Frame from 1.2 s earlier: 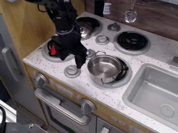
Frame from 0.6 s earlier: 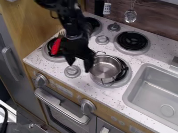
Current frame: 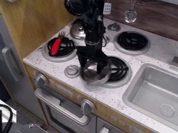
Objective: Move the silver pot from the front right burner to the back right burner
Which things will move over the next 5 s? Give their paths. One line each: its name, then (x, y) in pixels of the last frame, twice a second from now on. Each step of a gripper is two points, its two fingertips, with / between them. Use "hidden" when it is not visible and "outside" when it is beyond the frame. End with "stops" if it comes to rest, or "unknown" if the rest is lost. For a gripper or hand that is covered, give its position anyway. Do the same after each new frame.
silver pot: (96, 72) (89, 74) (89, 74) (89, 74) (89, 74) (97, 67) (123, 47) (129, 44) (136, 42) (143, 41) (147, 44)
black robot gripper: (83, 67)/(99, 74) (83, 64)/(98, 72) (92, 51)/(109, 58) (97, 68)/(115, 76) (91, 81)/(103, 89) (105, 73)/(112, 77) (131, 60)/(144, 62) (136, 58)/(148, 61) (142, 54)/(153, 58) (147, 52)/(157, 55) (146, 53)/(155, 55)

